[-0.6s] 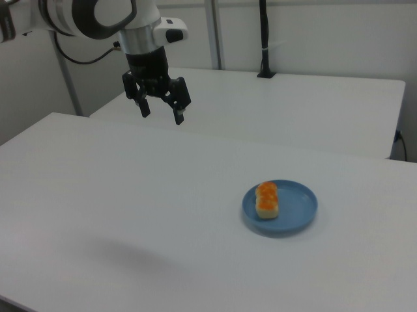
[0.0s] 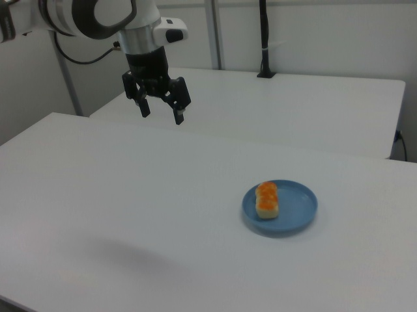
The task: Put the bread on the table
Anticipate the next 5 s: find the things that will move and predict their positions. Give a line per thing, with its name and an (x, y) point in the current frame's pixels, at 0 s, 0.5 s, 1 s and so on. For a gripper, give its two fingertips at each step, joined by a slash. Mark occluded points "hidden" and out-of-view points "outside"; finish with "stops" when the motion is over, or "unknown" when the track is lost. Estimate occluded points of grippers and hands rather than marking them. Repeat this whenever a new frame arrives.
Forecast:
golden bread roll: (267, 200) (267, 200) (267, 200) (267, 200) (267, 200) (267, 200) (267, 200) (269, 200) (275, 198) (291, 224) (309, 258)
gripper: (179, 122)/(148, 116) (180, 122)/(148, 116) (181, 125)/(149, 120) (194, 126)/(161, 122) (243, 156)/(210, 154) (268, 178)/(236, 177) (284, 196)/(253, 195) (281, 206)/(259, 205) (280, 205)/(269, 204) (302, 220)/(288, 219) (339, 296)/(323, 293)

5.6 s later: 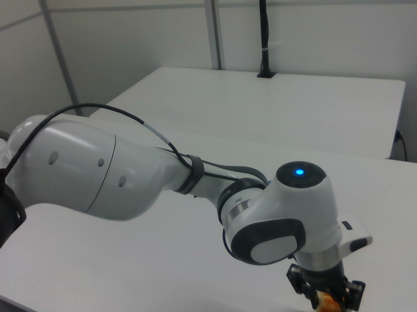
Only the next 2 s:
gripper: outside/(320, 307) (353, 302)/(308, 287) (258, 212)/(228, 189) (187, 145)/(166, 128) (183, 132)/(153, 125)

